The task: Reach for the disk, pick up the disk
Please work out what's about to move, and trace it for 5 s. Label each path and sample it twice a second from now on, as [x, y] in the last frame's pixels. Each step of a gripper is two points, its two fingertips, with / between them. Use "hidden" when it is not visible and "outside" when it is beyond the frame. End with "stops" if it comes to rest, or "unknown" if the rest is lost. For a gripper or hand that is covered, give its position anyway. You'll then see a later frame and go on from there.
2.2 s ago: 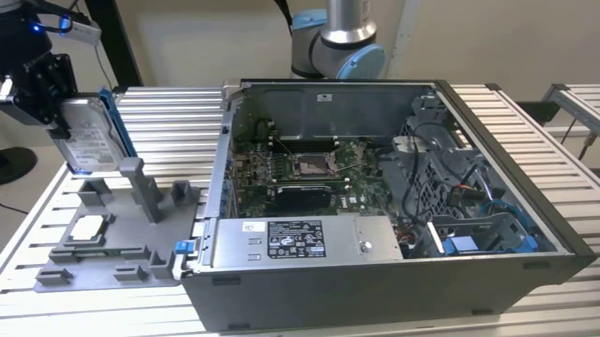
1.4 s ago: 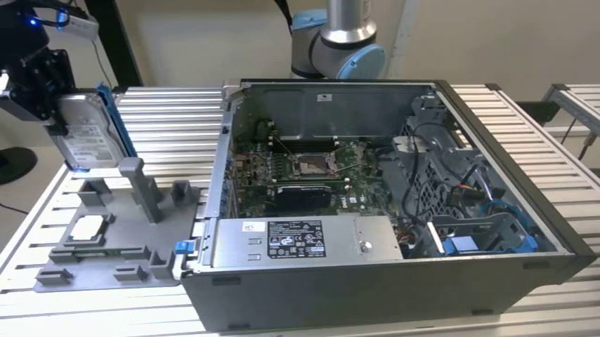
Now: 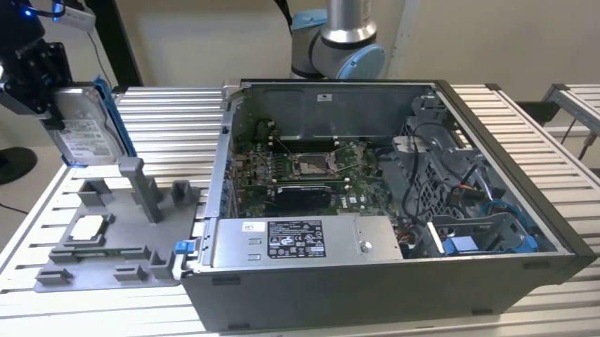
hard disk in blue caddy: [86, 125] [85, 123] [84, 121] [82, 117] [78, 109] [71, 97] [63, 85] [57, 73] [51, 61] [45, 50] [41, 42]
gripper: [66, 124]/[66, 124] [64, 122]/[64, 122] [63, 120]/[63, 120] [61, 116]/[61, 116] [56, 108]/[56, 108] [49, 95]/[49, 95] [41, 82]/[41, 82] [33, 69]/[33, 69] [26, 57]/[26, 57] [19, 46]/[19, 46] [13, 36]/[13, 36]

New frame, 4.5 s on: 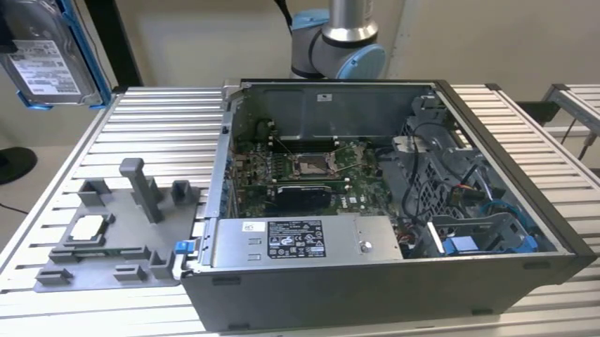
hard disk in blue caddy: [45, 50] [41, 42] [39, 39] [39, 39] [47, 39] [54, 39] [62, 39] [72, 39] [81, 39] [89, 39] [97, 39]
gripper: [19, 46]/[19, 46] [13, 36]/[13, 36] [12, 33]/[12, 33] [12, 33]/[12, 33] [18, 33]/[18, 33] [28, 33]/[28, 33] [39, 34]/[39, 34] [50, 34]/[50, 34] [59, 34]/[59, 34] [68, 34]/[68, 34] [77, 34]/[77, 34]

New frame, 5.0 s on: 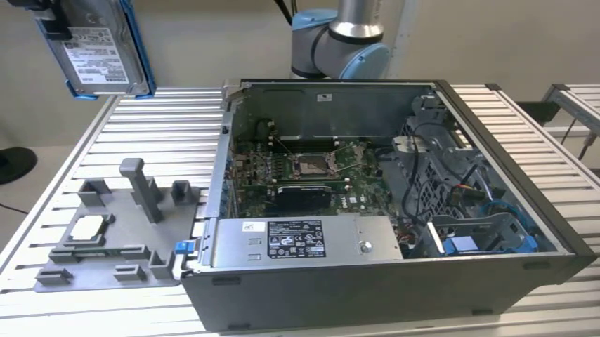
hard disk in blue caddy: [97, 39] [104, 39] [112, 39] [120, 39] [130, 39] [140, 39] [150, 39] [159, 39] [168, 39] [177, 39] [185, 39]
gripper: [77, 34]/[77, 34] [86, 34]/[86, 34] [95, 34]/[95, 34] [104, 34]/[104, 34] [116, 34]/[116, 34] [127, 34]/[127, 34] [138, 34]/[138, 34] [147, 34]/[147, 34] [157, 34]/[157, 34] [166, 34]/[166, 34] [176, 34]/[176, 34]

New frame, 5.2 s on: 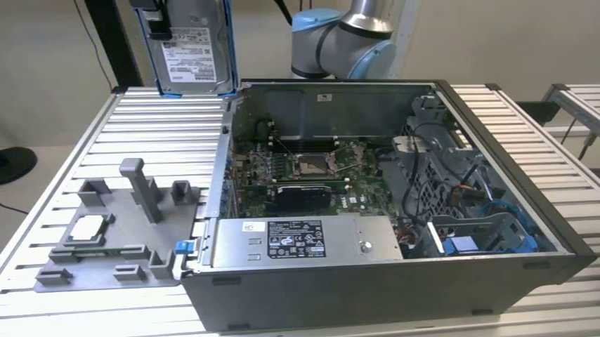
hard disk in blue caddy: [188, 39] [195, 39] [205, 39] [213, 39] [221, 39] [227, 39] [232, 39] [238, 39] [243, 39] [246, 39] [250, 39]
gripper: [179, 34]/[179, 34] [188, 34]/[188, 34] [197, 34]/[197, 34] [206, 34]/[206, 34] [214, 34]/[214, 34] [221, 34]/[221, 34] [226, 34]/[226, 34] [232, 34]/[232, 34] [236, 34]/[236, 34] [240, 34]/[240, 34] [243, 34]/[243, 34]

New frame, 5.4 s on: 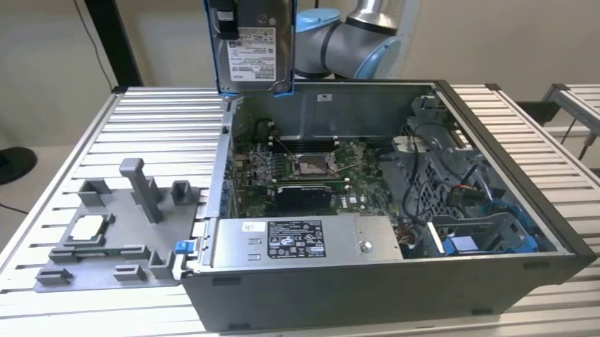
hard disk in blue caddy: [252, 39] [260, 39] [270, 39] [281, 39] [294, 39] [303, 39] [311, 39] [320, 39] [329, 39] [338, 39] [346, 39]
gripper: [245, 34]/[245, 34] [253, 34]/[253, 34] [263, 34]/[263, 34] [275, 34]/[275, 34] [288, 34]/[288, 34] [295, 34]/[295, 34] [305, 34]/[305, 34] [312, 34]/[312, 34] [320, 34]/[320, 34] [330, 34]/[330, 34] [339, 34]/[339, 34]

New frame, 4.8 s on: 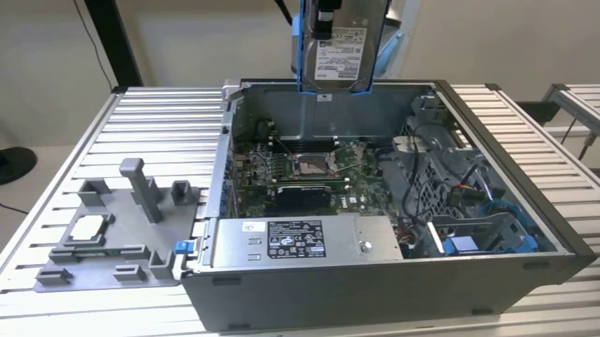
hard disk in blue caddy: [342, 39] [352, 39] [359, 39] [365, 39] [369, 39] [374, 39] [377, 39] [381, 39] [388, 39] [394, 39] [399, 39]
gripper: [335, 34]/[335, 34] [345, 34]/[345, 34] [351, 34]/[351, 34] [356, 34]/[356, 34] [361, 34]/[361, 34] [366, 34]/[366, 34] [369, 34]/[369, 34] [373, 34]/[373, 34] [380, 34]/[380, 34] [385, 34]/[385, 34] [390, 34]/[390, 34]

